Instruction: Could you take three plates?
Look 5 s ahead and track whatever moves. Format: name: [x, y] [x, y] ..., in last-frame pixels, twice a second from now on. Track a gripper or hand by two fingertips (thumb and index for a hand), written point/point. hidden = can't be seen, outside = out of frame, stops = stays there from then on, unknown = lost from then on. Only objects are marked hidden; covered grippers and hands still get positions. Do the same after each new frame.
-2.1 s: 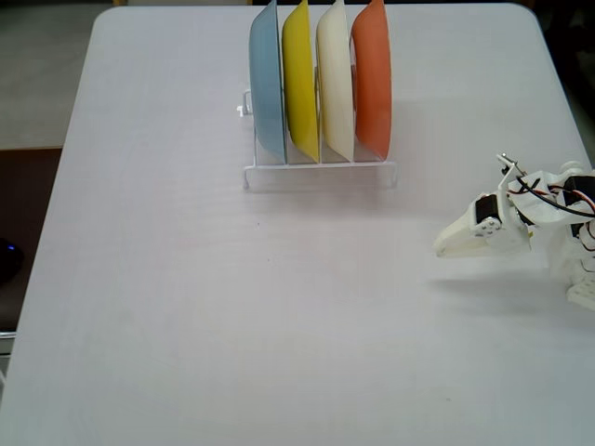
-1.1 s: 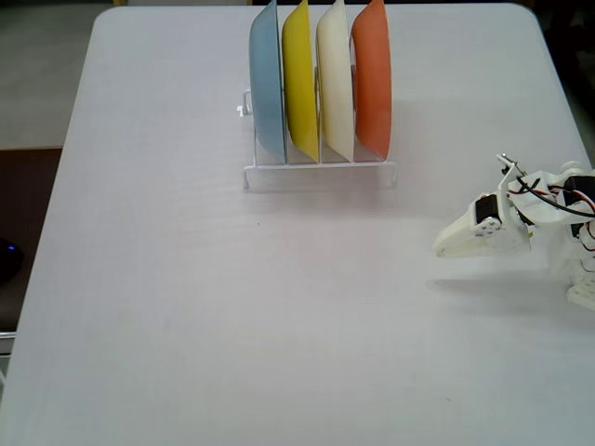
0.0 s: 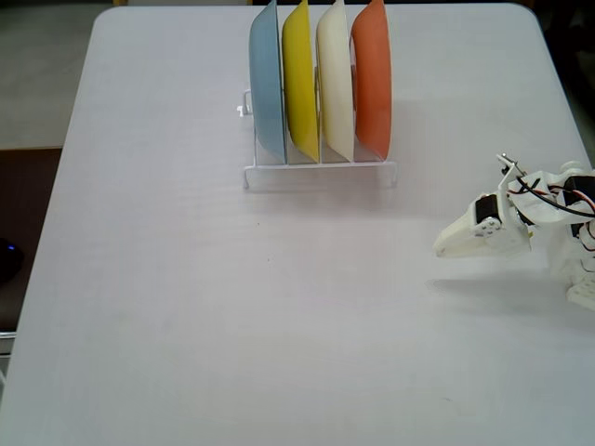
orange plate: [372, 79] [372, 79] [372, 79] [372, 79] [372, 79] [372, 79] [375, 78] [383, 75] [402, 45] [410, 69] [404, 109]
gripper: [434, 243]/[434, 242] [434, 243]/[434, 242] [431, 229]/[431, 228] [424, 144]/[424, 144] [413, 64]/[403, 57] [398, 52]/[373, 41] [385, 58]/[361, 49] [387, 36]/[385, 35] outside outside [432, 10]/[433, 9]

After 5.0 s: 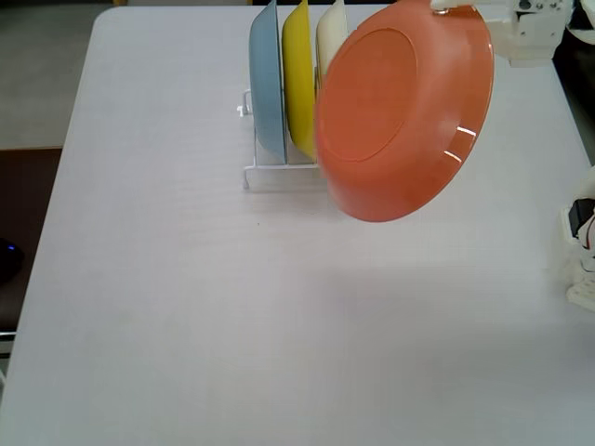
orange plate: [404, 109] [326, 115] [245, 136] [239, 135] [224, 143] [156, 193] hidden hidden hidden hidden hidden
cream plate: [336, 81] hidden [336, 81] [336, 81] [336, 81] [336, 81] [336, 81] [336, 81] [339, 78] [354, 66] [370, 54]
human hand: outside outside [122, 84]/[177, 153] [152, 93]/[191, 130] [141, 97]/[176, 136] [91, 135]/[125, 172] outside outside outside outside outside
gripper: [432, 10]/[433, 9] [374, 15]/[374, 14] [310, 35]/[310, 34] [304, 34]/[304, 33] [301, 35]/[303, 30] [316, 52]/outside [375, 54]/[374, 52] [386, 43]/[368, 38] [365, 39]/[340, 38] [347, 24]/[344, 24] [365, 1]/[364, 0]

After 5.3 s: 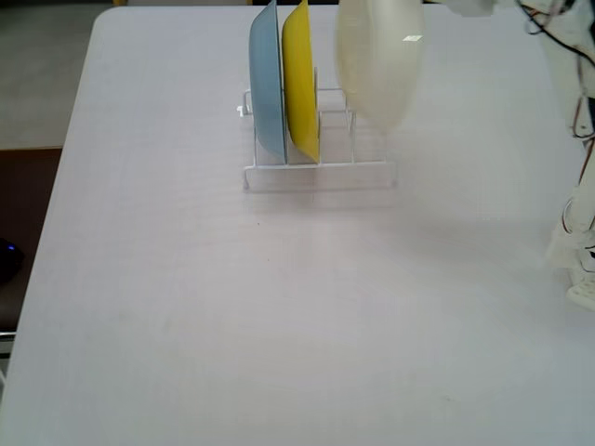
cream plate: [379, 46] [414, 58] [364, 126] [303, 130] [284, 126] [284, 125] [282, 123] [280, 122] hidden hidden hidden
human hand: outside outside outside outside [205, 239]/[219, 223] [209, 219]/[223, 221] [207, 215]/[222, 220] [206, 213]/[221, 219] outside outside outside
gripper: outside outside [432, 19]/[433, 18] [392, 15]/[393, 14] [377, 16]/[378, 15] [372, 21]/[373, 20] [348, 46]/[378, 11] [401, 39]/[424, 13] [388, 39]/[388, 38] [341, 41]/[331, 26] [312, 41]/[297, 30]

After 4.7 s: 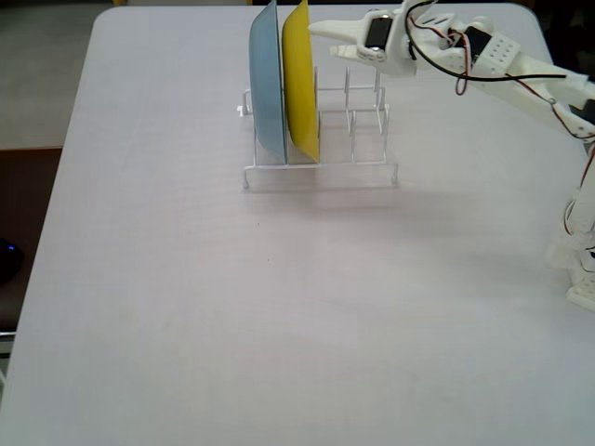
yellow plate: [300, 81] [300, 81] [305, 80] [336, 61] [381, 33] [385, 84] [298, 112] [244, 122] [240, 123] [235, 124] [228, 132]
gripper: [328, 42]/[313, 28] [307, 38]/[296, 29] [309, 30]/[308, 29] outside outside outside [404, 1]/[405, 0] [340, 24]/[341, 23] [332, 28]/[332, 27] [332, 28]/[332, 27] [328, 33]/[328, 32]

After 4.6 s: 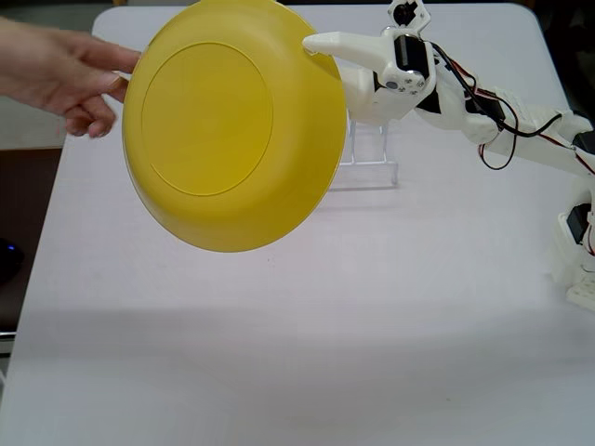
yellow plate: [234, 125] [226, 134] [218, 143] hidden hidden hidden hidden hidden hidden hidden hidden
human hand: [121, 83]/[158, 65] [123, 85]/[151, 77] [125, 88]/[144, 88] outside outside outside outside outside outside outside outside
gripper: [332, 28]/[332, 27] [322, 35]/[328, 29] [328, 43]/[354, 5] [398, 70]/[403, 56] [439, 129]/[439, 128] [436, 183]/[436, 183] [428, 231]/[428, 231] [428, 235]/[427, 235] [434, 243]/[434, 243] stops

